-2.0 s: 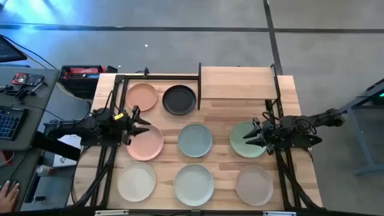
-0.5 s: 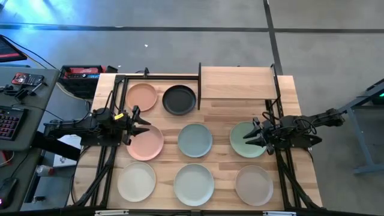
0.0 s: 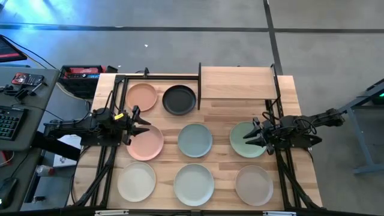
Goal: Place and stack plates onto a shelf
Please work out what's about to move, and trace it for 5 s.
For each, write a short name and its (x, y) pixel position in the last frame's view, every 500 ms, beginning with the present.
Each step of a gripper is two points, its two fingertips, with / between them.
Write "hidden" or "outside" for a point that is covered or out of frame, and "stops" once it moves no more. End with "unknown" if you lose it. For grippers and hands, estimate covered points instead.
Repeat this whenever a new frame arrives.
robot's right gripper: (245, 143)/(243, 139) (245, 143)/(243, 139) (245, 143)/(243, 139) (245, 143)/(243, 139) (244, 135)/(242, 131) (252, 126)/(249, 122) (270, 110)/(267, 106) (246, 105)/(246, 101) (224, 119)/(227, 116) (223, 137)/(226, 135) (228, 143)/(231, 141)

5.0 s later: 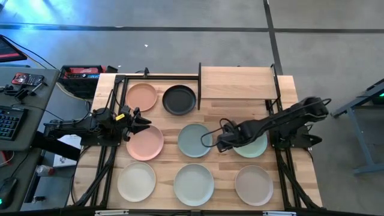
mint green plate: (248, 139) (248, 139) (249, 140) (250, 141) (243, 139) (239, 129) (238, 98) (242, 74) (250, 76) (256, 80) (257, 82)
robot's right gripper: (228, 143)/(231, 141) (230, 144)/(233, 142) (231, 146)/(235, 144) (234, 148)/(234, 147) (227, 144)/(227, 144) (224, 134)/(224, 134) (224, 107)/(224, 107) (231, 86)/(231, 86) (243, 87)/(243, 87) (244, 91)/(244, 91) (244, 92)/(244, 92)

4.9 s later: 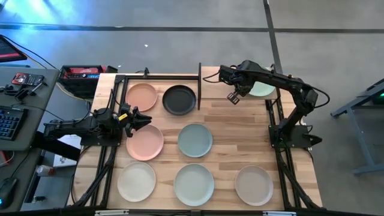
robot's left gripper: (152, 119)/(151, 122) (152, 119)/(151, 122) (152, 119)/(151, 122) (149, 117)/(149, 120) (151, 113)/(151, 117) (164, 107)/(165, 111) (170, 108)/(170, 113) (175, 110)/(175, 114) (175, 112)/(175, 116) stops
robot's right gripper: (244, 92)/(244, 92) (244, 92)/(244, 92) (241, 95)/(244, 92) (241, 95)/(244, 93) (231, 84)/(235, 81) (227, 79)/(231, 77) stops

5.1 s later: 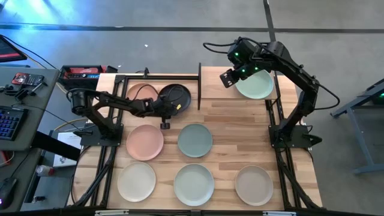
black plate: (175, 99) (173, 98) (175, 98) (183, 102) (188, 108) (190, 110) (190, 109) (190, 110) (190, 110) (195, 109) (205, 98)
robot's left gripper: (174, 114)/(174, 114) (174, 114)/(174, 114) (171, 113)/(171, 113) (176, 119)/(176, 119) (179, 125)/(179, 125) (181, 126)/(181, 126) (181, 125)/(181, 126) (181, 126)/(181, 126) (181, 125)/(180, 127) (180, 126)/(178, 130) (177, 113)/(177, 118)
robot's right gripper: (228, 79)/(231, 76) (227, 79)/(231, 76) (221, 84)/(225, 82) (213, 95)/(218, 93) (209, 102)/(213, 100) (208, 104)/(212, 102) (209, 105)/(209, 105) (209, 105)/(209, 105) (209, 106)/(209, 106) (214, 104)/(214, 104) (217, 91)/(217, 91)

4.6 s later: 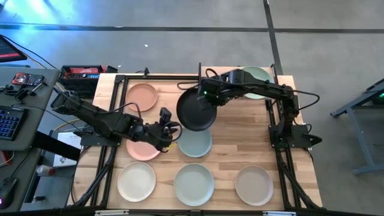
black plate: (197, 109) (207, 95) (218, 82) (235, 76) (251, 76) (255, 77) (255, 78) (254, 80) stops
robot's left gripper: (179, 124)/(178, 128) (175, 110)/(175, 114) (171, 95)/(172, 100) (170, 92)/(171, 97) (170, 93)/(171, 97) (171, 94)/(172, 98) (171, 94)/(172, 98) (171, 94)/(172, 98) (171, 94)/(172, 98) (171, 94)/(172, 99) (168, 101)/(169, 105)
robot's right gripper: (214, 102)/(214, 102) (218, 88)/(218, 88) (230, 73)/(230, 73) (254, 72)/(254, 72) (269, 80)/(269, 80) (271, 83)/(271, 83) (271, 84)/(271, 84) (271, 83)/(273, 85) (272, 81)/(275, 83) (251, 87)/(254, 88) (229, 111)/(232, 111)

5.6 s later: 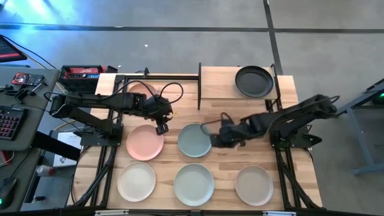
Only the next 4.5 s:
pale blue-grey plate: (194, 184) (194, 184) (194, 184) (194, 184) (194, 184) (194, 184) (196, 184) (200, 175) (208, 148) (223, 108)
robot's right gripper: (214, 146)/(218, 146) (209, 163)/(211, 162) (208, 166)/(211, 164) (209, 166)/(211, 164) (207, 169)/(210, 167) (207, 172)/(209, 170) (208, 171)/(208, 171) (212, 161)/(212, 161) (223, 137)/(223, 137) (240, 102)/(240, 102)

